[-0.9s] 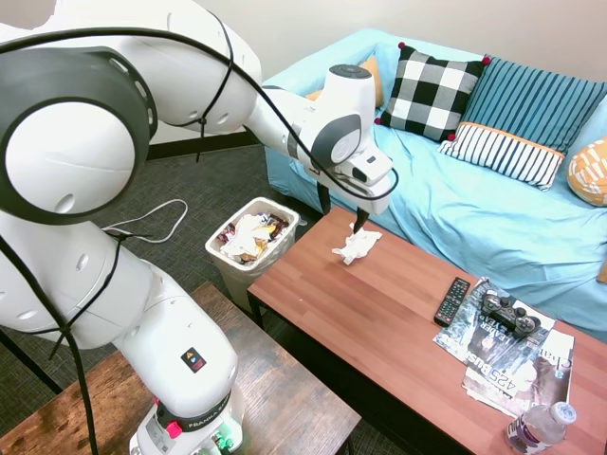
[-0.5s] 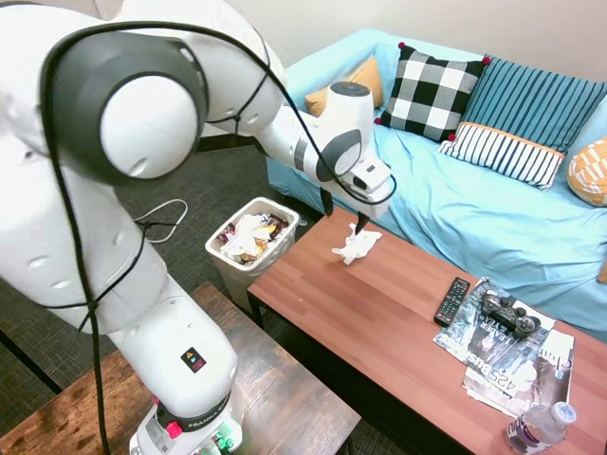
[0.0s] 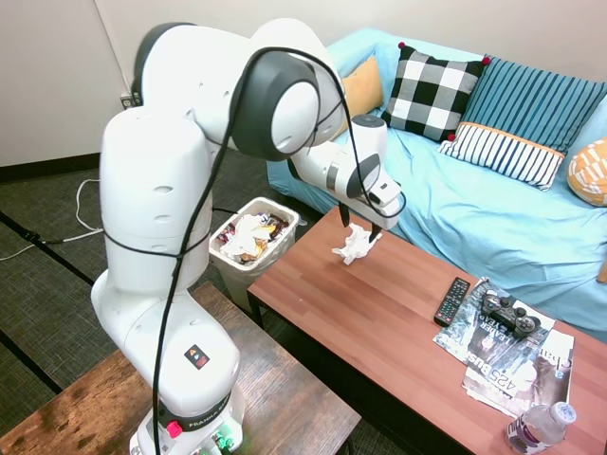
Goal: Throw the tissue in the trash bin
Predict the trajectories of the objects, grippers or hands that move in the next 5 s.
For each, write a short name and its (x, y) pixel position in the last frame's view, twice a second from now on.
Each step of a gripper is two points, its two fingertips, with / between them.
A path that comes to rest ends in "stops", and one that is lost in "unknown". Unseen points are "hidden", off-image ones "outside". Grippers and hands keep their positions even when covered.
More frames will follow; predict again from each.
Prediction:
crumpled white tissue: (357, 244) (357, 244) (354, 244) (351, 244) (351, 245) (355, 248) (346, 236) (289, 188) (250, 201) (254, 211) (263, 224)
robot gripper: (346, 227)/(370, 242) (349, 235)/(371, 249) (347, 238)/(368, 253) (346, 240)/(366, 256) (350, 244)/(364, 256) (356, 250)/(362, 256) (350, 238)/(353, 240) (293, 187)/(296, 189) (253, 200)/(257, 202) (251, 205)/(259, 208) (249, 209)/(262, 212)

